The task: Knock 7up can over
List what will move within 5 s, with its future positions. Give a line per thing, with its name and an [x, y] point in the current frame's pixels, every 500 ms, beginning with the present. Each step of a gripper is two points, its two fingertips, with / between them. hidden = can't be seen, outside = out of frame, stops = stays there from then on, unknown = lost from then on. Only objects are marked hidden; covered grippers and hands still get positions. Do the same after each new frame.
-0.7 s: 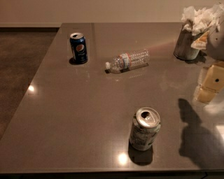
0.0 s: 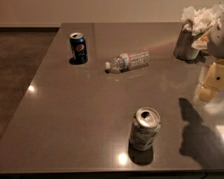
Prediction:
silver and green 7up can: [145, 129] [145, 129] [145, 129] [145, 129] [145, 129] [145, 129] [145, 124] [145, 116] [147, 105] [149, 105] [151, 106]
robot gripper: [192, 45]/[196, 102] [185, 57]/[189, 119] [179, 69]/[182, 135] [170, 79]/[172, 149] [155, 85]/[158, 155] [142, 94]/[142, 148] [137, 99]/[135, 137] [136, 97]/[135, 123] [137, 88]/[137, 112] [139, 91]/[139, 113] [143, 93]/[142, 115]

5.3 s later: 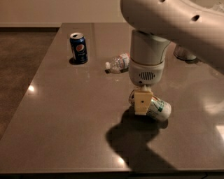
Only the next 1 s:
silver and green 7up can: [150, 106] [146, 104] [138, 104]
robot gripper: [141, 93]/[141, 115] [139, 92]/[137, 115] [138, 89]/[135, 121]

